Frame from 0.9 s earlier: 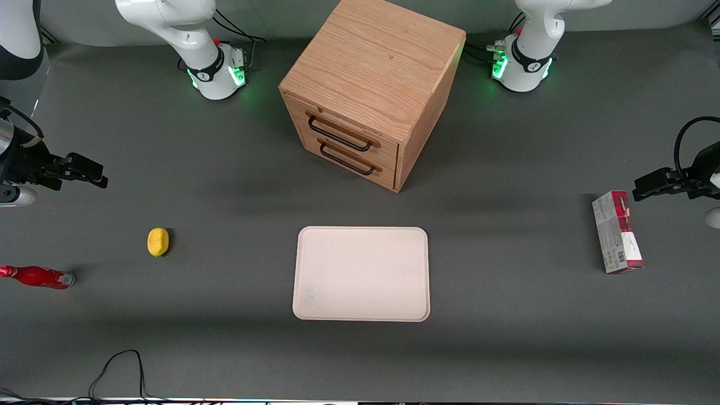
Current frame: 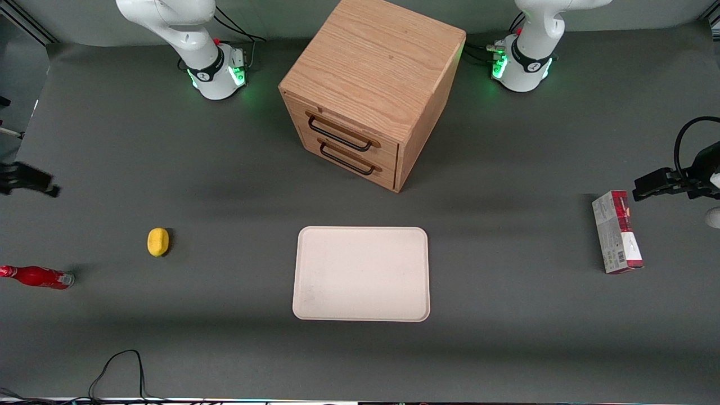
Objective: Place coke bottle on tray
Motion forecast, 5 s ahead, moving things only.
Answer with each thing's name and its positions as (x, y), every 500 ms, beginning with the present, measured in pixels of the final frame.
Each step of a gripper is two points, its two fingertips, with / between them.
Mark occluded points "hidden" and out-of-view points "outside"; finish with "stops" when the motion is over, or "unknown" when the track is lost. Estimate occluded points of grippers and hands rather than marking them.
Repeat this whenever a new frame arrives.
red coke bottle: (39, 277) (39, 277) (39, 277) (39, 277) (39, 277) (39, 277) (39, 277) (37, 277) (37, 277) (15, 254) (6, 236)
gripper: (13, 191)/(57, 194) outside outside outside outside/(11, 267) outside/(23, 271) outside/(26, 271) (7, 272)/(18, 271) (8, 272)/(18, 271) outside/(3, 255) outside

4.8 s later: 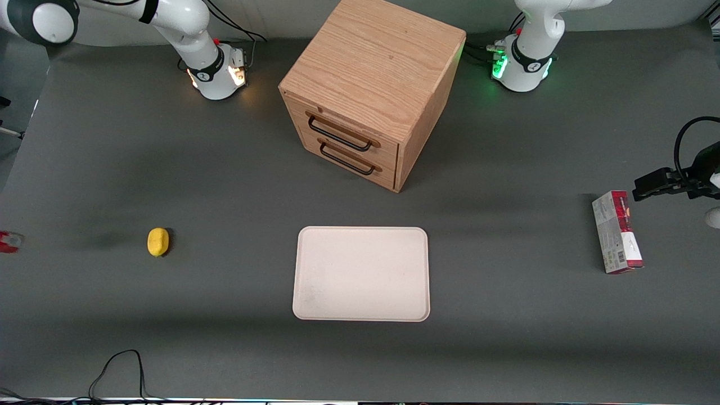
red coke bottle: (1, 241) (12, 230) (48, 220) (197, 215) (280, 221) (301, 255) (312, 274) stops
gripper: outside outside outside/(15, 209) (180, 198)/(196, 197) (263, 204)/(279, 203) (291, 248)/(304, 248) (305, 269)/(317, 269) (302, 271)/(314, 271) (291, 273)/(319, 272) (256, 225)/(299, 224) (188, 171)/(237, 170)

